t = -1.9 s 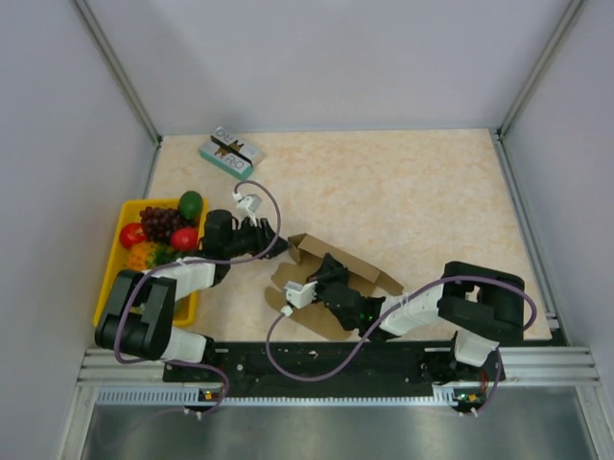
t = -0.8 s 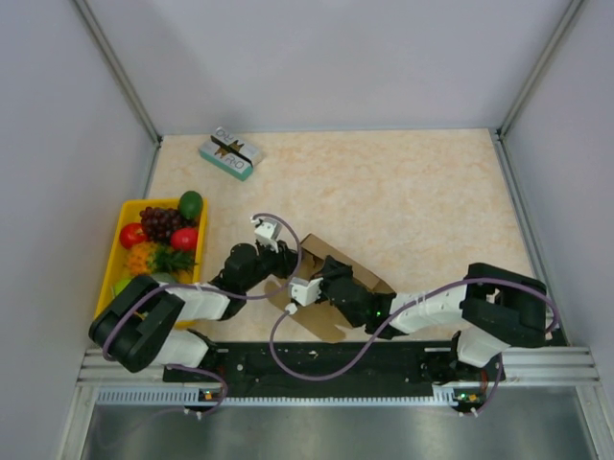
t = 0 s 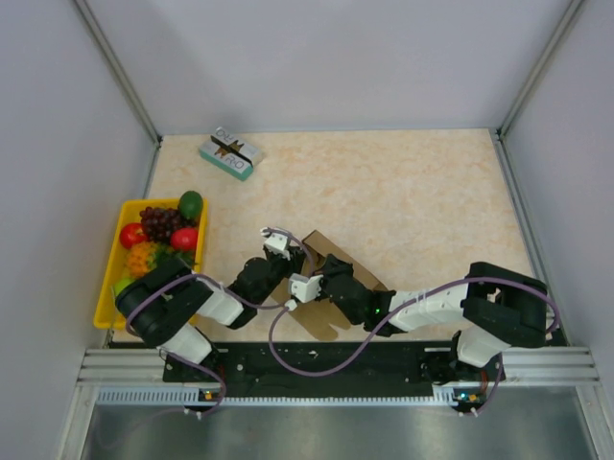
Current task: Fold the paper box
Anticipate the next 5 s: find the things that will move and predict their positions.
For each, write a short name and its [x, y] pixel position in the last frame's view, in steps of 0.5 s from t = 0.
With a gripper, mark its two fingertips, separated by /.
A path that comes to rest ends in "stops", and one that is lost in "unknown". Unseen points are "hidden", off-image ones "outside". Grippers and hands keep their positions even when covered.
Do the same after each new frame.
robot's left gripper: [300, 246]/[307, 249] [300, 252]/[308, 257] [306, 250]/[309, 251] [303, 247]/[306, 248] [303, 247]/[307, 249] [291, 255]/[307, 260] [263, 254]/[281, 251] [265, 256]/[285, 254] [295, 232]/[310, 233] [298, 245]/[308, 245] [273, 257]/[295, 256]
robot's right gripper: [327, 256]/[327, 256] [325, 258]/[325, 258] [326, 259]/[326, 259] [325, 259]/[325, 259] [324, 259]/[324, 259] [319, 263]/[319, 260] [318, 272]/[324, 254] [332, 259]/[353, 240] [372, 270]/[395, 270] [371, 280]/[392, 283] [357, 242]/[379, 244]

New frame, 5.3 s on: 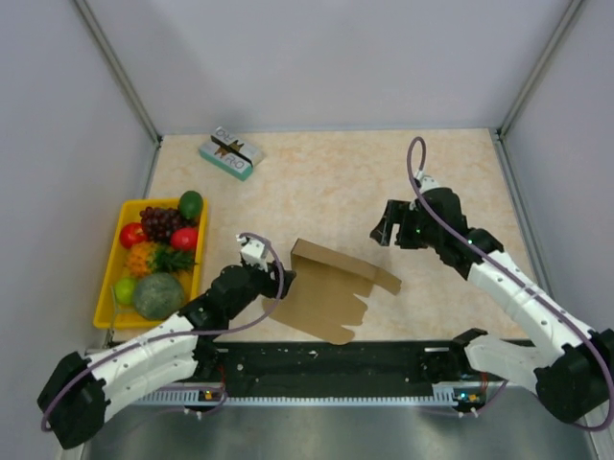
brown cardboard box: [327, 287] [327, 287] [327, 287] [327, 287] [327, 287] [326, 283] [324, 267] [319, 257] [316, 258] [313, 258] [310, 260]
robot's left gripper: [275, 265]/[293, 272] [282, 257]/[296, 262] [285, 259]/[299, 264] [284, 258]/[302, 265] [292, 250]/[306, 256] [303, 245]/[304, 246] [292, 218]/[292, 218] [276, 225]/[276, 225] [272, 227]/[272, 227] stops
robot's right gripper: [373, 233]/[396, 235] [383, 243]/[406, 243] [390, 254]/[412, 253] [393, 259]/[416, 259] [393, 260]/[416, 259] [393, 266]/[415, 266] [376, 249]/[392, 252] [374, 202]/[391, 203] [343, 218]/[358, 221] [336, 218]/[347, 224] [332, 210]/[336, 216]

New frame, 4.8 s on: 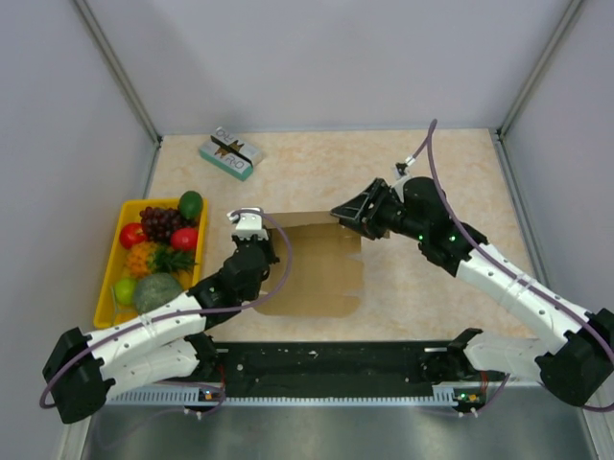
brown cardboard box: [311, 260] [308, 260] [310, 264] [313, 260] [312, 255] [312, 257] [311, 260] [311, 263] [311, 264] [311, 270] [310, 275]
robot's left gripper: [269, 230]/[269, 230] [265, 230]/[265, 230] [267, 238]/[267, 238] [270, 232]/[270, 232] [267, 228]/[267, 228] [266, 228]/[266, 228] [267, 229]/[267, 229] [267, 235]/[267, 235] [268, 234]/[268, 234] [270, 239]/[270, 239] [275, 245]/[275, 245]
robot's right gripper: [332, 211]/[339, 219] [330, 215]/[331, 217] [332, 221]/[337, 229] [366, 247]/[372, 247] [360, 246]/[370, 247] [360, 243]/[365, 243] [343, 234]/[344, 234] [340, 241]/[341, 241] [355, 253]/[369, 247] [384, 247]/[400, 241] [382, 243]/[403, 233]

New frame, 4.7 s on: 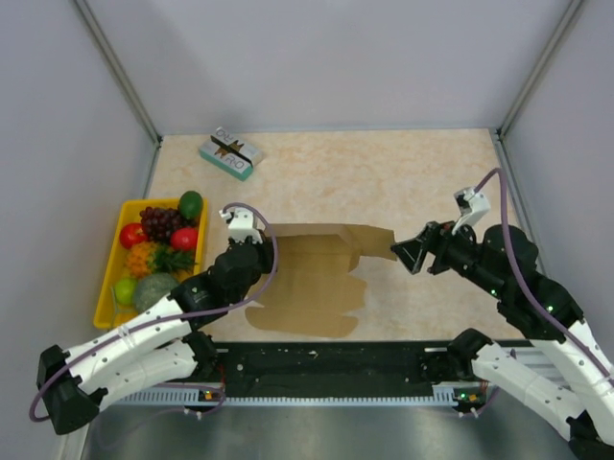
robot's left gripper: [273, 242]/[273, 242] [272, 246]/[272, 246] [275, 250]/[275, 250] [277, 252]/[278, 252] [283, 253]/[283, 253] [281, 256]/[281, 256] [280, 256]/[280, 256] [282, 257]/[282, 257] [282, 257]/[282, 257] [273, 253]/[273, 253] [268, 253]/[269, 253]
robot's right gripper: [391, 244]/[414, 238] [375, 254]/[391, 244] [366, 258]/[366, 258] [351, 263]/[355, 261] [334, 272]/[351, 261] [342, 259]/[345, 257] [333, 264]/[344, 256] [339, 261]/[351, 254] [337, 262]/[350, 255] [336, 259]/[351, 253] [335, 249]/[345, 245]

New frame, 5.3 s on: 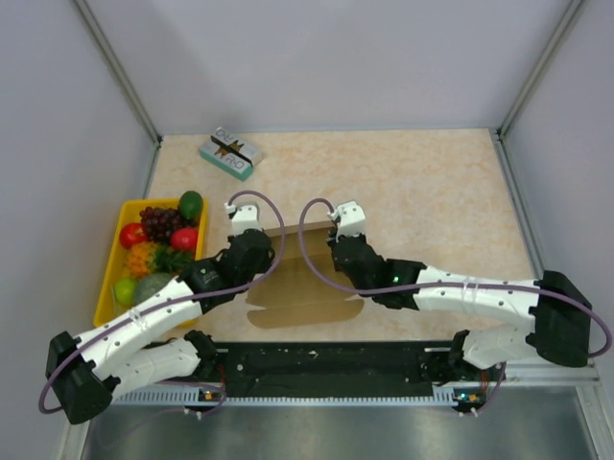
brown cardboard box: [303, 271] [306, 271] [307, 269] [306, 271] [307, 276] stops
robot's left gripper: [265, 250]/[265, 250] [263, 251]/[263, 251] [266, 247]/[266, 247] [265, 247]/[265, 247] [269, 256]/[269, 256] [275, 253]/[275, 253] [263, 260]/[286, 258] [264, 265]/[287, 264] [268, 246]/[278, 243] [272, 250]/[281, 249] [271, 255]/[279, 254]
robot's right gripper: [334, 241]/[338, 240] [337, 237]/[337, 237] [337, 235]/[346, 234] [354, 264]/[383, 252] [355, 234]/[366, 235] [314, 237]/[314, 237] [318, 253]/[318, 253] [321, 255]/[321, 255] [328, 237]/[328, 237] [332, 251]/[332, 251] [335, 248]/[335, 248]

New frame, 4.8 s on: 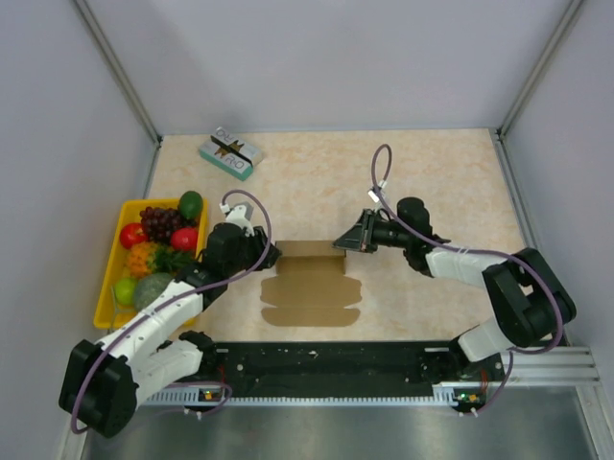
brown cardboard box: [311, 279] [310, 276] [310, 274] [310, 273] [311, 272] [307, 266] [319, 253] [354, 242] stops
robot's left gripper: [270, 253]/[280, 252] [273, 252]/[280, 251] [233, 241]/[258, 238] [194, 265]/[222, 248] [175, 272]/[202, 253] [175, 271]/[203, 255] [162, 255]/[194, 241] [215, 256]/[243, 252] [253, 272]/[276, 270] [288, 273]/[308, 282] [302, 266]/[322, 273]
robot's right gripper: [333, 243]/[333, 243] [335, 250]/[335, 250] [331, 262]/[348, 242] [327, 258]/[330, 240] [322, 242]/[323, 238] [323, 235]/[323, 235] [357, 223]/[357, 223] [375, 263]/[375, 263] [365, 259]/[377, 269] [394, 213]/[412, 216] [385, 230]/[399, 231]

